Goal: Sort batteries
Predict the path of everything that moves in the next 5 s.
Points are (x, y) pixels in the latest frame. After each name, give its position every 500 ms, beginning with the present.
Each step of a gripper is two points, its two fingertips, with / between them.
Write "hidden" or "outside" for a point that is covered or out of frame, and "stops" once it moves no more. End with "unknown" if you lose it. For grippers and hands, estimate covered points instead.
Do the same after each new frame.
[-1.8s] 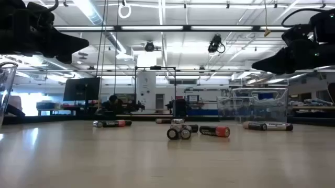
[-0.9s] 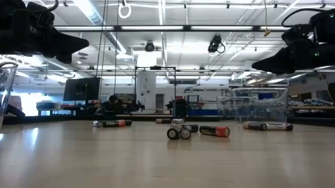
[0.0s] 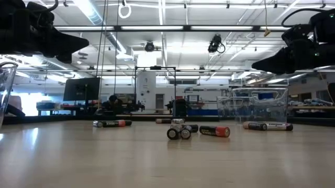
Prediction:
black and copper battery: (116, 122) (116, 122) (116, 122) (116, 122) (116, 122) (116, 122) (116, 122) (127, 112) (171, 64) (191, 45) (194, 36)
robot's left gripper: (89, 44)/(88, 42) (90, 38)/(89, 37) (105, 69)/(105, 68) (117, 84)/(118, 83) (113, 113)/(120, 111) (117, 122)/(126, 120) (115, 127)/(122, 126) (126, 117)/(128, 117) (175, 62)/(176, 61) (194, 42)/(195, 40) (195, 31)/(195, 30)
robot's right gripper: (252, 66)/(252, 67) (252, 66)/(252, 67) (252, 66)/(252, 67) (252, 66)/(252, 67) (252, 66)/(252, 67) (252, 66)/(252, 67) (252, 66)/(252, 67) (252, 66)/(252, 67) (252, 65)/(252, 66) (252, 48)/(251, 50) (248, 34)/(247, 35)

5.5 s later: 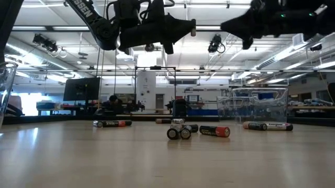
black and copper battery: (193, 28) (193, 22) (192, 18) (192, 17) (192, 18) (213, 41) (235, 84) (242, 102) (241, 106) (240, 109) (240, 114)
robot's left gripper: (194, 25)/(194, 23) (194, 18)/(193, 16) (193, 14)/(193, 12) (193, 14)/(193, 12) (193, 16)/(193, 11) (189, 19)/(188, 14) (181, 42)/(181, 39) (174, 62)/(174, 60) stops
robot's right gripper: (219, 26)/(219, 28) (197, 21)/(197, 27) (193, 16)/(193, 23) (188, 19)/(188, 23) (188, 23)/(189, 25) (213, 45)/(214, 47) (238, 88)/(240, 88) (242, 103)/(243, 103) (241, 108)/(242, 108) stops

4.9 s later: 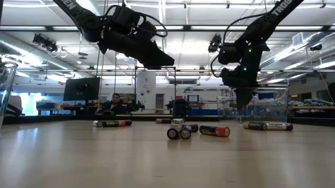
black and copper battery: (240, 111) (240, 120) stops
robot's left gripper: (173, 63)/(173, 61) (173, 63)/(173, 61) (169, 58)/(170, 56) (154, 57)/(154, 57) (142, 68)/(142, 67) (139, 74)/(139, 74) (143, 72)/(143, 72) (136, 64)/(136, 64) (127, 66)/(127, 66) stops
robot's right gripper: (239, 110)/(241, 110) (241, 108)/(243, 108) (231, 73)/(231, 73) (224, 62)/(224, 62) (218, 58)/(218, 58) (216, 60)/(216, 61) (199, 62)/(199, 62) (186, 76)/(187, 76) (188, 95)/(189, 96) (180, 97)/(184, 98) (178, 114)/(184, 115)

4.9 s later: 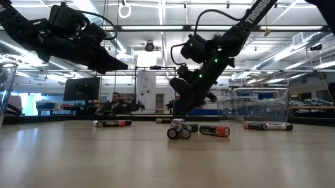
silver and black battery: (179, 125) (179, 125) (181, 120) (201, 87) (255, 52) hidden hidden hidden hidden hidden hidden
robot's left gripper: (128, 67)/(128, 67) (128, 67)/(128, 67) (127, 67)/(127, 67) (127, 67)/(127, 67) (127, 67)/(127, 66) (127, 67)/(127, 67) (127, 68)/(127, 68) (126, 72)/(126, 72) (126, 72)/(126, 72) (126, 72)/(126, 72) (128, 56)/(128, 55)
robot's right gripper: (178, 111)/(184, 112) (178, 124)/(184, 125) (181, 124)/(183, 124) (192, 82)/(193, 83) (275, 52)/(273, 56) outside outside outside outside outside outside

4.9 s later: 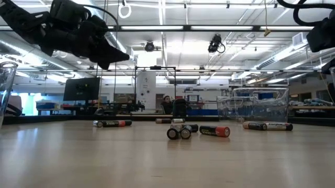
robot's left gripper: (129, 57)/(129, 57) (119, 50)/(119, 49) (117, 45)/(117, 45) (116, 48)/(116, 48) (117, 48)/(116, 47) (117, 47)/(117, 47) (117, 48)/(117, 48) (117, 47)/(117, 47) (117, 52)/(117, 51) (127, 58)/(127, 57) (161, 53)/(161, 52)
robot's right gripper: outside outside outside outside outside outside outside (320, 37)/(319, 37) (234, 61)/(234, 62) (221, 70)/(221, 70) (216, 81)/(216, 81)

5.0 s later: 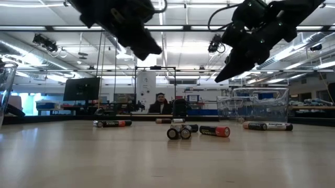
red and black battery: (215, 131) (215, 131) (215, 131) (215, 131) (215, 131) (215, 131) (216, 131) (213, 95) (169, 55) (111, 25) hidden
robot's left gripper: (161, 53)/(161, 52) (191, 70)/(191, 70) (205, 102)/(201, 101) (218, 111)/(209, 112) (221, 121)/(213, 123) (219, 128)/(211, 129) (215, 133)/(210, 134) (219, 101)/(217, 102) (174, 46)/(172, 45) (94, 29)/(92, 27) outside
robot's right gripper: (216, 81)/(216, 81) (224, 77)/(224, 78) (228, 69)/(228, 69) (228, 71)/(227, 71) (227, 71)/(227, 71) (228, 72)/(227, 72) (228, 72)/(227, 72) (228, 72)/(228, 72) (230, 69)/(230, 69) (220, 58)/(220, 58) (214, 64)/(214, 64)

